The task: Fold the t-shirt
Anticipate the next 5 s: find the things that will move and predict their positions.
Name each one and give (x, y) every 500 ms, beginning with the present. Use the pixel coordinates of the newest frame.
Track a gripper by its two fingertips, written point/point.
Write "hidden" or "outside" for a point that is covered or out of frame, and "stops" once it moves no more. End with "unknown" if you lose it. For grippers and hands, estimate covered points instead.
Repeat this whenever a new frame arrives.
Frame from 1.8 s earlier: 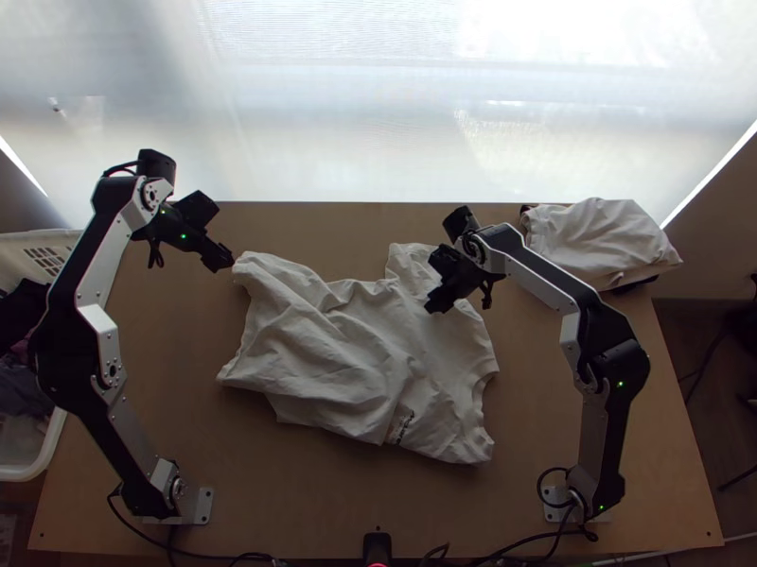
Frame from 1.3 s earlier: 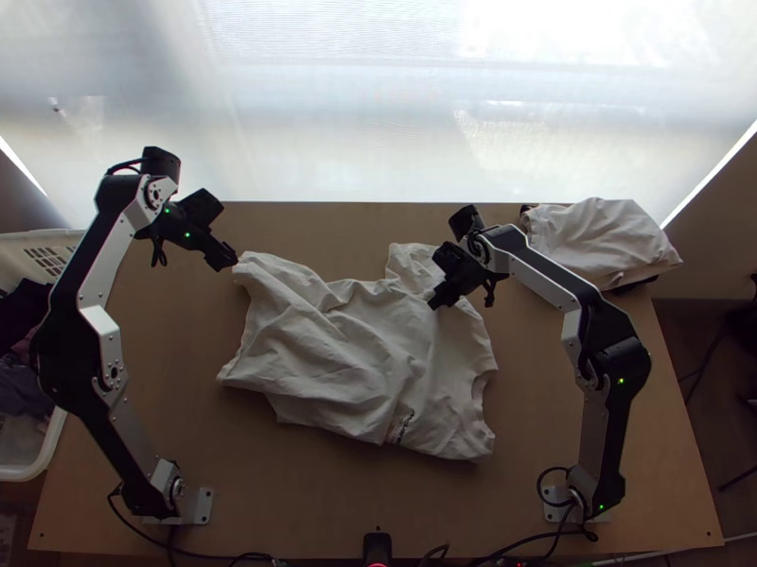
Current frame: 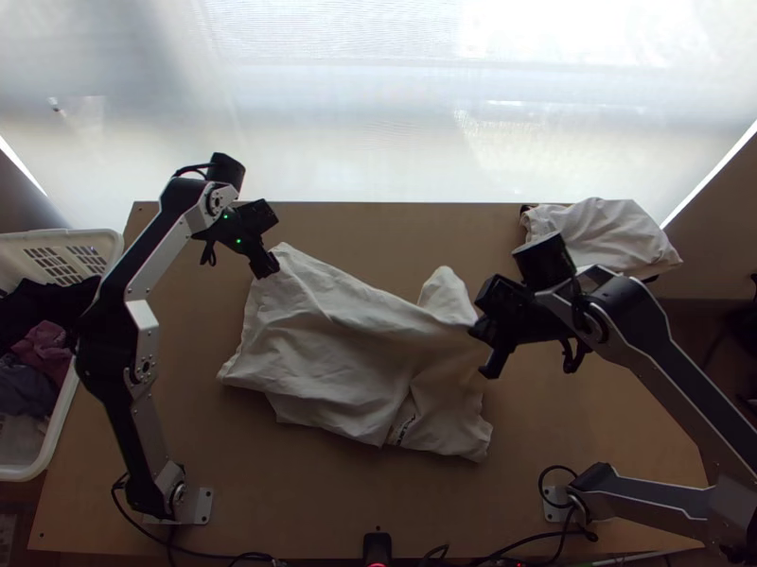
white t-shirt with orange print: (361, 357) (357, 360) (357, 361) (357, 362) (357, 363) (357, 363) (357, 363) (357, 359) (358, 337) (351, 305) (361, 289)
robot's left gripper: (260, 247)/(278, 274) (274, 235)/(289, 264) (297, 231)/(299, 264) (306, 234)/(298, 267) (296, 243)/(285, 273) (299, 257)/(296, 266) (295, 260)/(291, 272) (290, 252)/(290, 252) (253, 209)/(253, 209) (163, 179)/(163, 179) (34, 255)/(34, 255)
robot's right gripper: (466, 334)/(466, 333) (477, 374)/(477, 373) (473, 376)/(473, 375) (474, 370)/(474, 370) (471, 365)/(472, 365) (470, 364)/(471, 363) (470, 364)/(470, 363) (469, 361)/(469, 360) (473, 313)/(473, 313) (504, 234)/(505, 234) (600, 236)/(601, 235)

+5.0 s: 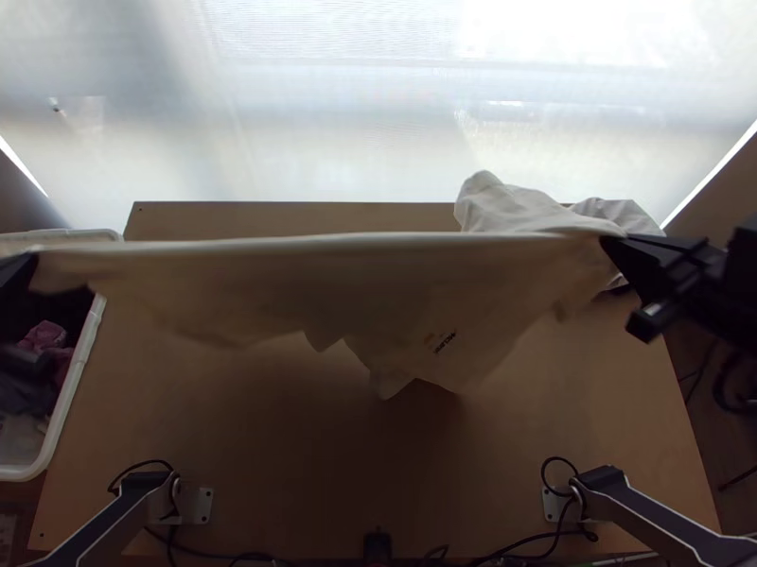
white t-shirt with orange print: (361, 289) (349, 360) (370, 357) (392, 353) (399, 351) (391, 366) (382, 367) (387, 364) (392, 362) (378, 329) (375, 300)
robot's left gripper: (34, 255)/(34, 255) outside outside (73, 303)/(73, 303) (113, 304)/(113, 304) (100, 312)/(100, 312) (56, 293)/(56, 293) (68, 265)/(68, 265) (118, 310)/(118, 310) (163, 240)/(163, 240) (225, 192)/(225, 192)
robot's right gripper: (600, 236)/(601, 235) (692, 256)/(693, 256) (711, 304)/(712, 304) (669, 264)/(670, 264) (633, 257)/(633, 257) (617, 291)/(617, 290) (640, 290)/(640, 290) (632, 256)/(633, 256) (626, 260)/(626, 260) (553, 213)/(553, 213) (482, 196)/(482, 196)

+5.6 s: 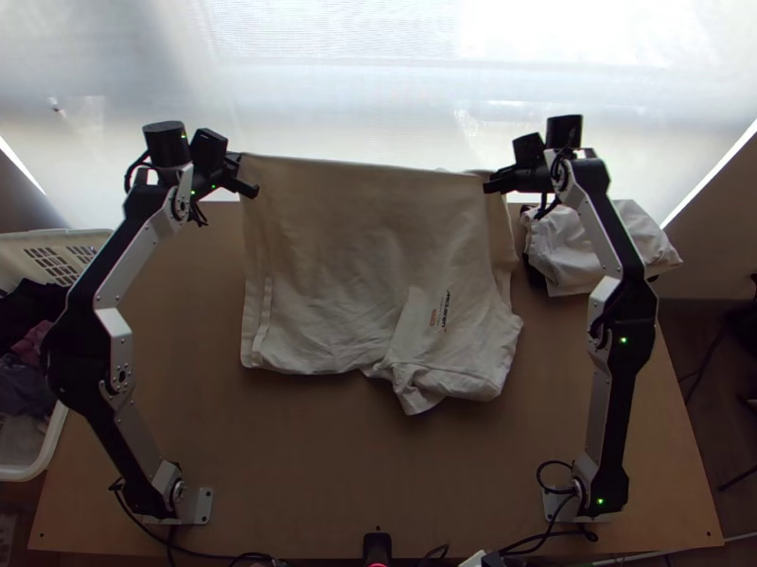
white t-shirt with orange print: (381, 274) (384, 293) (384, 302) (384, 312) (384, 316) (384, 317) (384, 317) (384, 317) (384, 317) (386, 320) (384, 335)
robot's left gripper: (240, 156)/(240, 156) (263, 194)/(263, 194) (257, 232)/(257, 232) (258, 277)/(258, 277) (244, 285)/(263, 304) (218, 273)/(247, 300) (257, 337)/(270, 378) (269, 348)/(275, 388) (272, 339)/(278, 372) (270, 351)/(270, 351) (240, 363)/(240, 363)
robot's right gripper: (488, 177)/(488, 177) (473, 204)/(474, 204) (485, 225)/(486, 225) (488, 265)/(488, 265) (482, 303)/(500, 298) (475, 325)/(508, 312) (478, 394)/(503, 356) (484, 425)/(502, 383) (472, 415)/(487, 381) (481, 393)/(482, 392) (494, 420)/(494, 420)

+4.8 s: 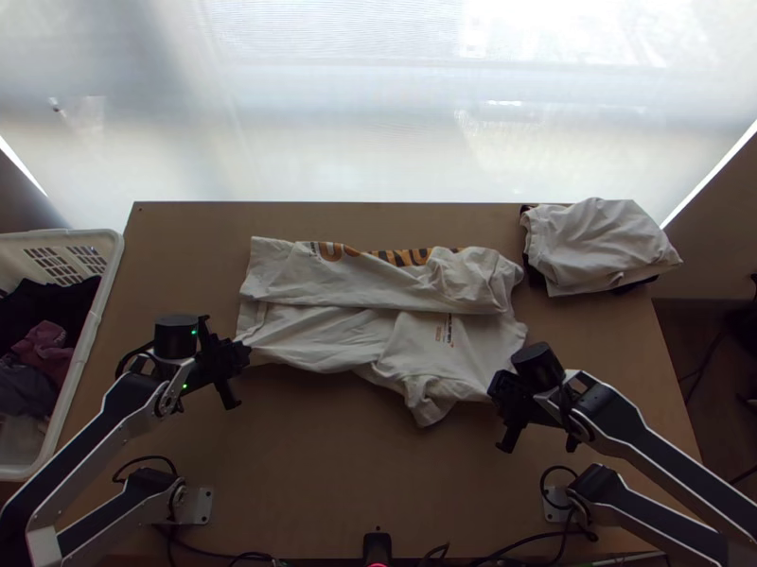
white t-shirt with orange print: (387, 322) (381, 354) (374, 354) (372, 336) (370, 330) stops
robot's left gripper: (249, 352)/(249, 352) (229, 386)/(229, 386) (220, 355)/(220, 355) (235, 318)/(235, 318) (244, 306)/(244, 306) (254, 304)/(257, 308) (223, 272)/(249, 300) (186, 268)/(218, 293) (191, 296)/(223, 321) (194, 308)/(227, 332) (217, 325)/(248, 349)
robot's right gripper: (491, 403)/(492, 402) (499, 441)/(499, 441) (495, 403)/(495, 403) (498, 343)/(499, 343) (507, 320)/(507, 320) (492, 331)/(496, 328) (487, 333)/(508, 317) (507, 323)/(523, 312) (480, 327)/(480, 327) (455, 317)/(455, 317) (412, 349)/(412, 349)

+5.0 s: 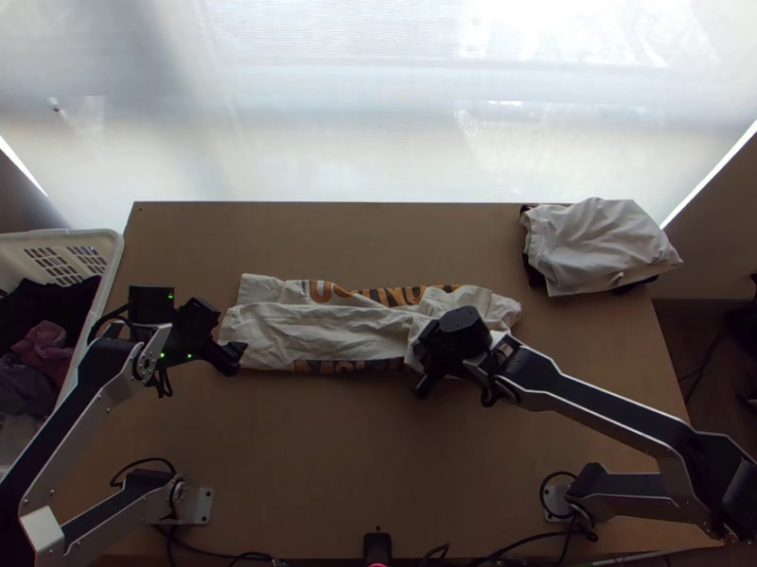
white t-shirt with orange print: (370, 330) (370, 330) (370, 330) (370, 330) (371, 330) (372, 330) (373, 329) (374, 328) (365, 329) (357, 330) (354, 330)
robot's left gripper: (217, 325)/(248, 349) (230, 336)/(258, 362) (236, 335)/(257, 370) (253, 349)/(264, 388) (256, 345)/(263, 381) (256, 332)/(265, 367) (265, 323)/(273, 356) (269, 339)/(269, 340) (245, 332)/(245, 333) (232, 332)/(232, 332) (242, 317)/(242, 317)
robot's right gripper: (412, 349)/(412, 349) (408, 349)/(408, 349) (409, 341)/(409, 341) (409, 336)/(409, 336) (407, 334)/(407, 334) (404, 334)/(404, 334) (403, 335)/(403, 335) (402, 334)/(402, 334) (400, 337)/(400, 337) (400, 328)/(400, 328) (410, 340)/(410, 340)

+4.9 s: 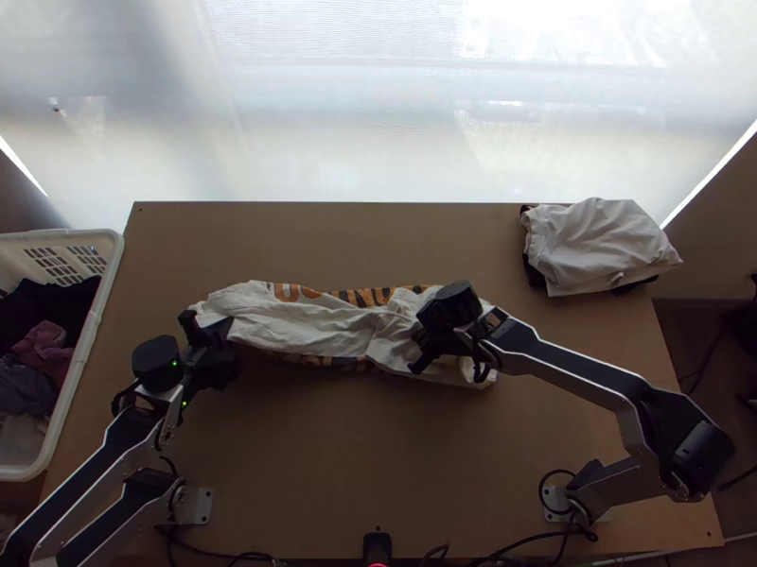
white t-shirt with orange print: (350, 331) (368, 327) (386, 322) (414, 328) (423, 331) (427, 334) stops
robot's left gripper: (236, 321)/(237, 321) (278, 299)/(278, 300) (334, 289)/(334, 290) (400, 308)/(400, 309) (450, 321)/(450, 321) (471, 354)/(471, 355) (486, 345)/(461, 368) (463, 331)/(436, 360) (410, 296)/(402, 338) (388, 312)/(388, 312) (385, 332)/(385, 332)
robot's right gripper: (410, 339)/(410, 339) (407, 340)/(407, 340) (433, 307)/(433, 307) (492, 305)/(492, 305) (527, 308)/(527, 308) (539, 310)/(539, 310) (541, 311)/(541, 311) (541, 313)/(541, 313) (525, 315)/(525, 315) (466, 314)/(466, 314) (417, 305)/(417, 305)

